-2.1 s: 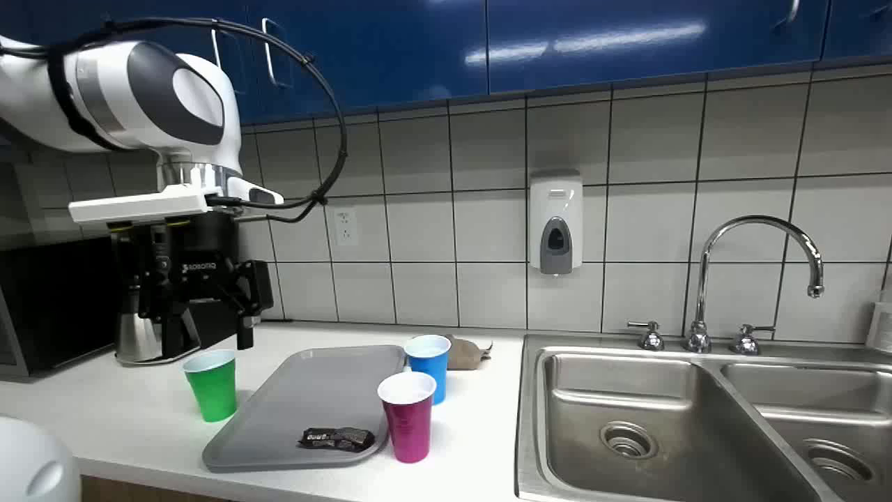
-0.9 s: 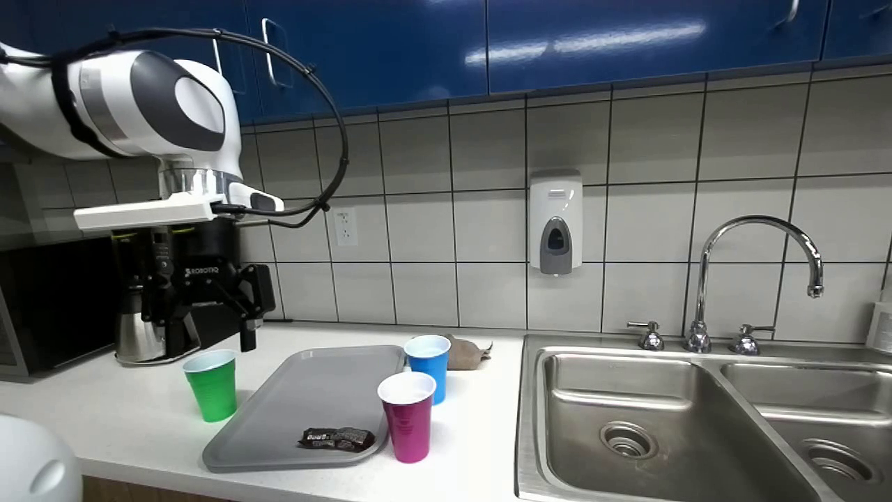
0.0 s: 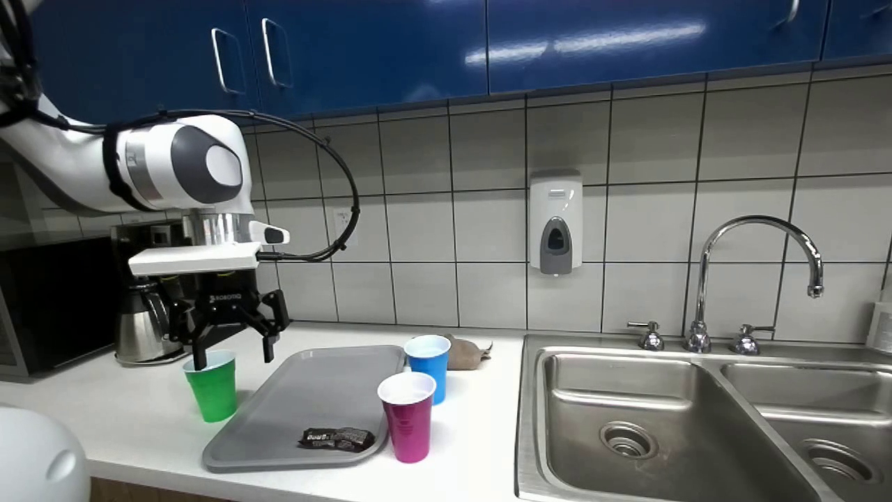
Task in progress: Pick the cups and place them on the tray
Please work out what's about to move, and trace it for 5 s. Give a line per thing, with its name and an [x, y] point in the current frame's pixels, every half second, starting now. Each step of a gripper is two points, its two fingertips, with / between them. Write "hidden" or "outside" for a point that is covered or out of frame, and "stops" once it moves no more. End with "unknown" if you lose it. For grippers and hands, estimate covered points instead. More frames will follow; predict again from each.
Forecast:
gripper: [269, 360]/[205, 368] [280, 351]/[222, 360] [282, 346]/[230, 354] [273, 338]/[222, 346] [264, 339]/[214, 350] [251, 348]/[202, 356] [246, 356]/[199, 362] [245, 362]/[197, 368] [239, 367]/[206, 371] [227, 371]/[221, 372] [224, 371]/[222, 371]

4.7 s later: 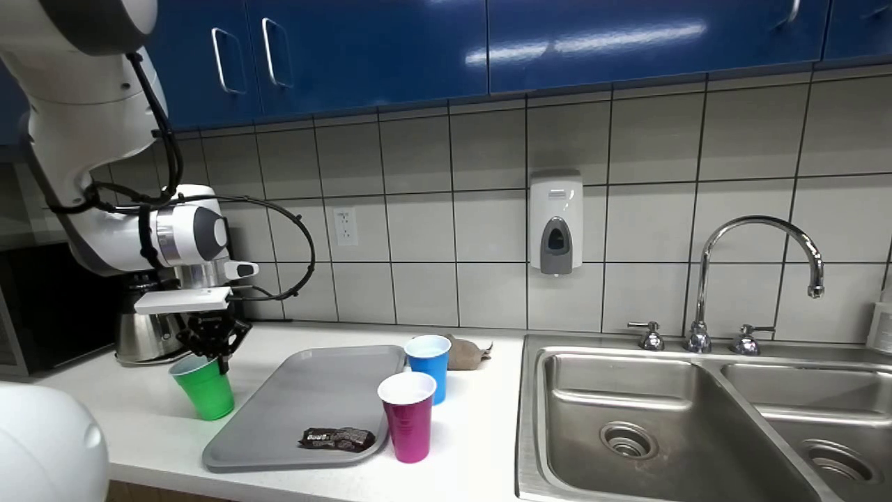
green plastic cup: [205, 386] [203, 381] [210, 367] [227, 370] [243, 382] [249, 395] [249, 401] stops
gripper: [225, 371]/[223, 371] [222, 367]/[221, 367] [231, 353]/[230, 353] [249, 353]/[248, 353] [266, 367]/[265, 367] [273, 379]/[271, 379] [273, 386]/[272, 386] [280, 387]/[264, 388] [294, 378]/[249, 381] [304, 359]/[252, 363] [319, 347]/[268, 352]

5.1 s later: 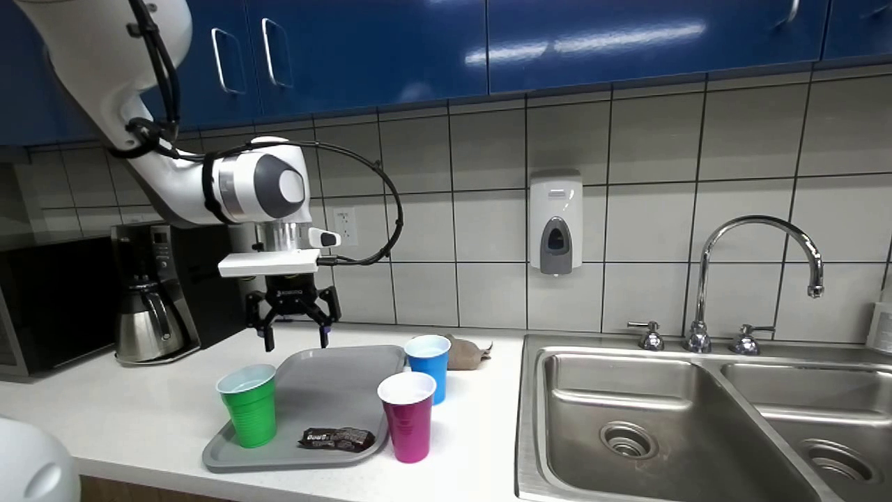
magenta plastic cup: [408, 417] [408, 417] [408, 417] [408, 417] [408, 417] [408, 417] [408, 417] [408, 417] [413, 416] [416, 406] [409, 392]
gripper: [324, 346]/[273, 350] [336, 341]/[287, 345] [353, 345]/[308, 348] [375, 353]/[332, 354] [388, 377]/[348, 377] [401, 388]/[362, 387] [412, 392]/[373, 390] [412, 397]/[387, 395] [401, 398]/[398, 398] [404, 394]/[402, 394] [399, 373]/[398, 373]

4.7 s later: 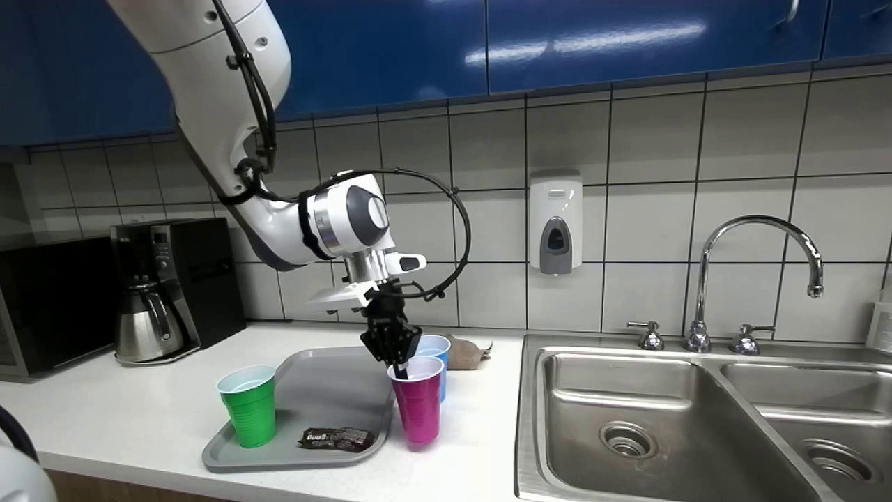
magenta plastic cup: [417, 399] [401, 387] [386, 375] [368, 375] [357, 379] [352, 382] stops
gripper: [403, 384]/[402, 384] [393, 366]/[392, 366] [373, 362]/[371, 362] [353, 363]/[352, 363] [343, 366]/[341, 366] [339, 367]/[337, 367] [341, 369]/[334, 369] [350, 365]/[323, 365] [353, 354]/[318, 354] [364, 341]/[329, 341] [388, 335]/[354, 334]

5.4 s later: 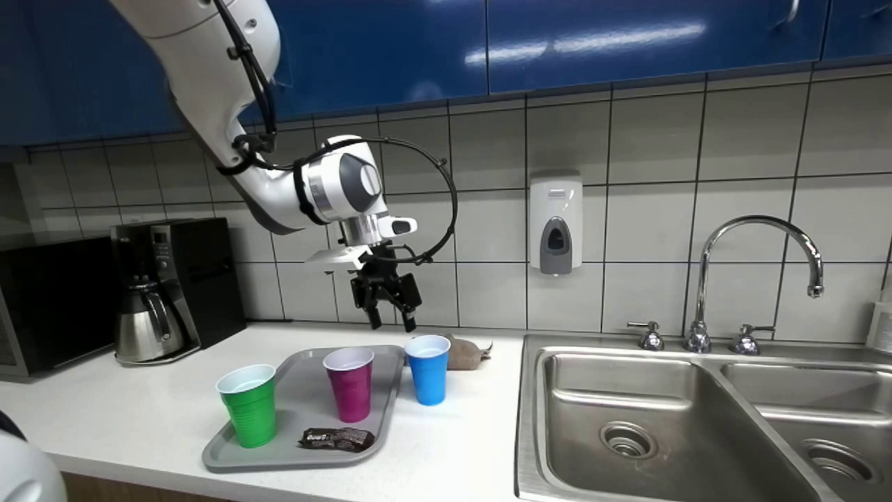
blue plastic cup: [428, 370] [428, 370] [428, 370] [428, 370] [429, 370] [430, 370] [428, 366] [425, 363] [421, 359] [401, 350] [378, 341]
gripper: [411, 330]/[378, 329] [441, 334]/[408, 331] [455, 342]/[422, 340] [462, 355]/[428, 352] [467, 366]/[434, 363] [465, 371]/[443, 369] [457, 369]/[452, 369] [453, 363]/[451, 363] [440, 350]/[438, 349] [412, 334]/[410, 333] [391, 327]/[389, 327]

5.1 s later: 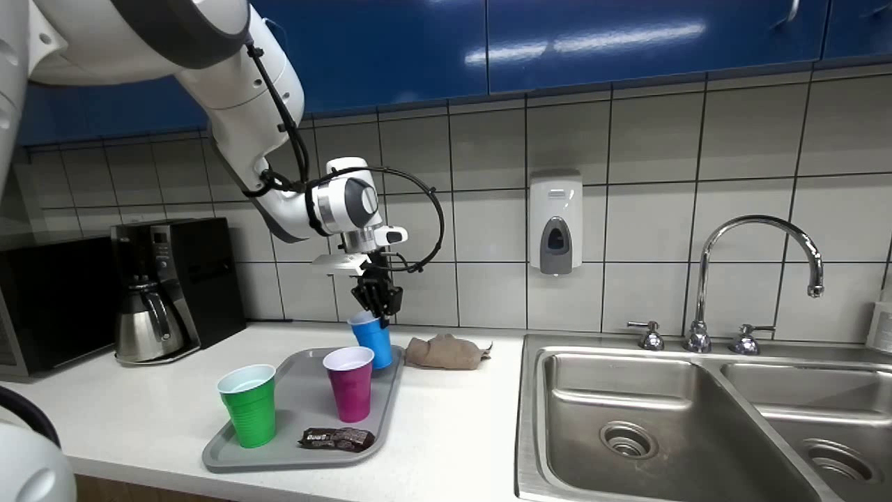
gripper: [386, 328]/[385, 328] [379, 333]/[377, 332] [377, 336]/[375, 336] [383, 337]/[370, 335] [390, 332]/[362, 329] [389, 324]/[357, 321] [384, 321]/[350, 319] [377, 319]/[341, 316] [373, 321]/[334, 319] [361, 327]/[316, 327] [344, 331]/[293, 333]

